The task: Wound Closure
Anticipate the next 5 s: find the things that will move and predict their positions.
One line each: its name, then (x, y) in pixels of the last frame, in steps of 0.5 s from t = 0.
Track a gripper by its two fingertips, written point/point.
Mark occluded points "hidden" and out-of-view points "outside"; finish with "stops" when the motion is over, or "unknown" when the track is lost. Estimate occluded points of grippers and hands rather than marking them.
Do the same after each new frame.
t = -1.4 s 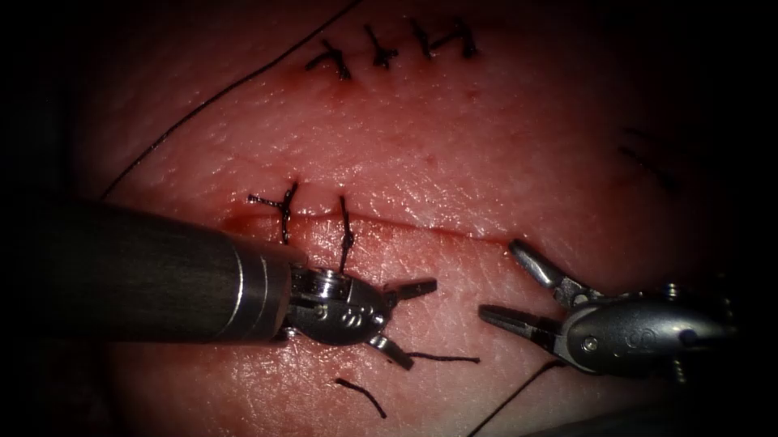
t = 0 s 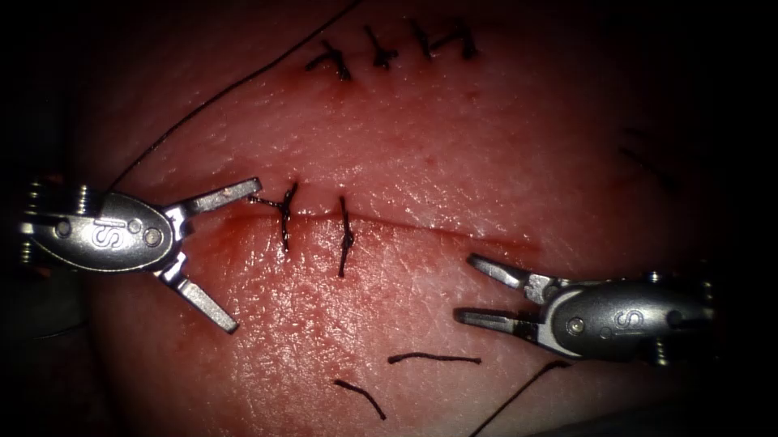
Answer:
curved suture needle: (68, 313) (68, 313) (68, 313) (67, 315) (66, 317) (66, 320) (98, 326) (236, 324) (284, 291) (278, 295) (275, 297)
black suture thread: (202, 107) (202, 107) (202, 107) (203, 111) (203, 116) (207, 122) (251, 128) (392, 111) (484, 97) (445, 123) (448, 121)
left gripper: (259, 185)/(235, 328) (229, 148)/(227, 269) (199, 112)/(219, 211) (186, 124)/(203, 192) (177, 148)/(184, 182) (175, 167)/(173, 174) (227, 152)/(226, 161) (377, 97)/(381, 124) (425, 27)/(447, 119) (342, 28)/(355, 148) (303, 50)/(303, 174)
right gripper: (469, 259)/(456, 316) (469, 264)/(460, 314) (469, 269)/(464, 312) (464, 282)/(460, 322) (457, 297)/(453, 335) (452, 310)/(449, 345) (453, 314)/(449, 348) (451, 317)/(447, 349) (450, 322)/(446, 353) (446, 324)/(442, 354) (433, 330)/(430, 359)

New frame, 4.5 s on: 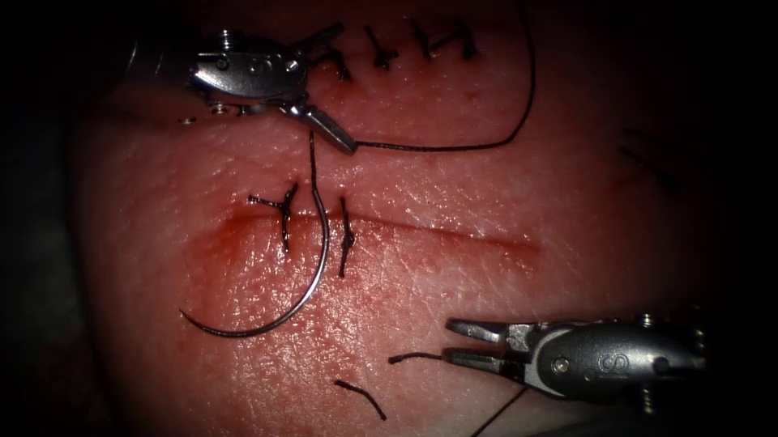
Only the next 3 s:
left gripper: (342, 28)/(355, 148) (303, 50)/(303, 174) (244, 55)/(253, 176) (220, 113)/(232, 225) (217, 207)/(229, 320) (234, 261)/(250, 362) (254, 288)/(271, 368)
right gripper: (446, 324)/(442, 354) (433, 330)/(430, 359) (430, 331)/(426, 357) (436, 314)/(434, 340) (449, 293)/(446, 319) stops

